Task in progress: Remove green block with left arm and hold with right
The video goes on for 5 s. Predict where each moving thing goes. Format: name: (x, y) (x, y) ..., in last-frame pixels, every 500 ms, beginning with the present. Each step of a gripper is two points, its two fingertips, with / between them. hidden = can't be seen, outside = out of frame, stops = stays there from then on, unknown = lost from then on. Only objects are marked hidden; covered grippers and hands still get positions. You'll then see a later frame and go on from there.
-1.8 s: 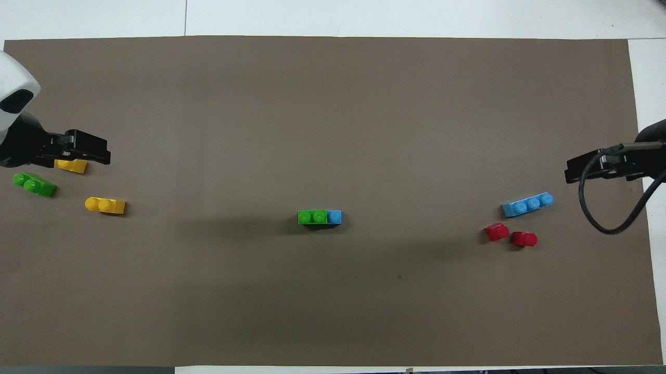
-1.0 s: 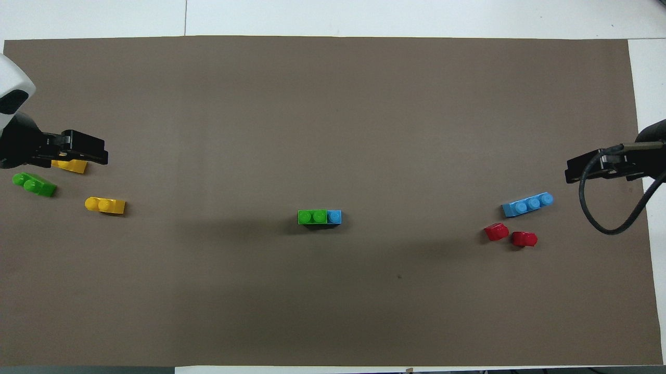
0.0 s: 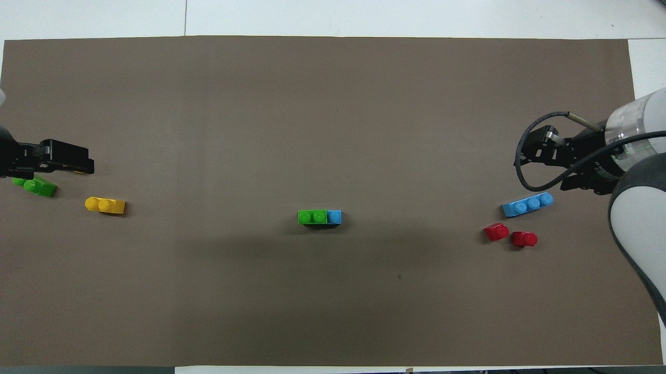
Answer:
robot's left gripper: (87, 166)/(30, 172) (118, 167)/(65, 191) (158, 179)/(115, 218) (194, 186)/(172, 237) (219, 196)/(215, 248) (254, 199)/(259, 248) (287, 194)/(295, 236) (296, 194)/(303, 234) (298, 194)/(306, 233) (304, 200)/(311, 238) (303, 200)/(310, 238)
robot's right gripper: (560, 183)/(517, 161) (492, 196)/(460, 164) (449, 215)/(423, 180) (421, 220)/(400, 185) (393, 226)/(377, 189) (367, 235)/(355, 195) (366, 239)/(358, 199) (362, 237)/(359, 196) (364, 242)/(362, 202) (355, 244)/(354, 205) (352, 241)/(352, 203)

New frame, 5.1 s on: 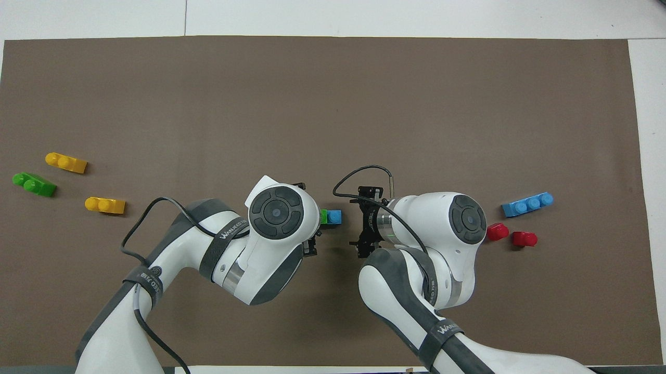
green block: (312, 217) (312, 217) (312, 217) (312, 217) (313, 218) (313, 218) (313, 218) (308, 214) (284, 201) (253, 188) (199, 178)
robot's left gripper: (303, 200)/(310, 238) (303, 200)/(310, 238) (303, 200)/(310, 238) (303, 200)/(310, 238) (303, 200)/(310, 238) (303, 204)/(309, 235) (305, 211)/(308, 225) (299, 200)/(302, 215) (268, 188)/(271, 203) (228, 176)/(229, 191) (176, 166)/(174, 181)
robot's right gripper: (352, 241)/(352, 204) (350, 239)/(348, 202) (342, 238)/(339, 202) (339, 234)/(337, 202) (337, 225)/(336, 211) (337, 225)/(336, 211) (337, 225)/(336, 211) (337, 222)/(336, 208) (337, 222)/(336, 209) (337, 222)/(336, 209) (347, 218)/(345, 205)

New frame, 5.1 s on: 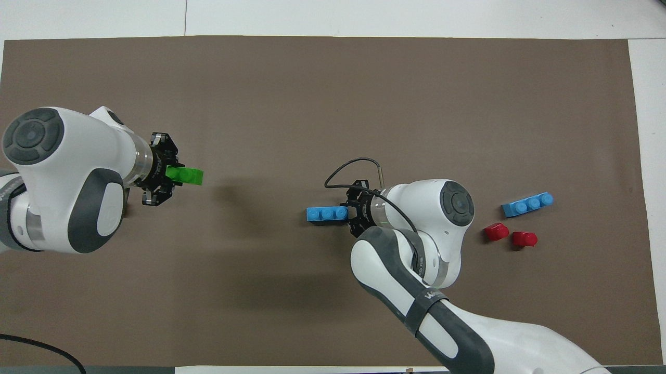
green block: (184, 176) (143, 179) (132, 178) (133, 178) (138, 175) (140, 172) stops
long blue block: (328, 214) (424, 185) (462, 184) (474, 183) stops
robot's left gripper: (164, 165)/(161, 180) (140, 167)/(134, 181) (127, 166)/(121, 179) (131, 166)/(125, 178) (137, 166)/(130, 178) (140, 160)/(133, 172) (141, 151)/(128, 175) (140, 142)/(123, 174) (139, 143)/(122, 175) (133, 144)/(111, 175) (116, 145)/(84, 174)
robot's right gripper: (360, 211)/(358, 197) (440, 187)/(437, 172) (483, 188)/(479, 175) (488, 185)/(485, 172) (491, 185)/(488, 172) (493, 191)/(486, 160) (505, 190)/(493, 153) (548, 186)/(520, 152) (612, 179)/(564, 165) (631, 183)/(579, 182) (622, 183)/(568, 185)

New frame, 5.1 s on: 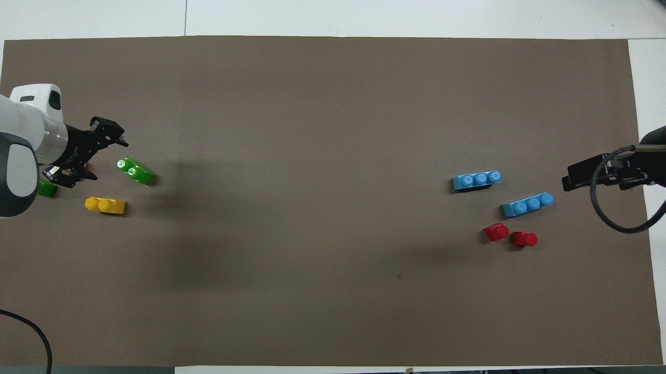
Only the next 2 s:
robot's left gripper: (113, 146)/(79, 174) (90, 156)/(44, 173) (66, 180)/(12, 187) (64, 176)/(9, 182) (70, 176)/(14, 181)
robot's right gripper: (628, 182)/(573, 185) (639, 177)/(582, 179) (639, 172)/(582, 174) stops

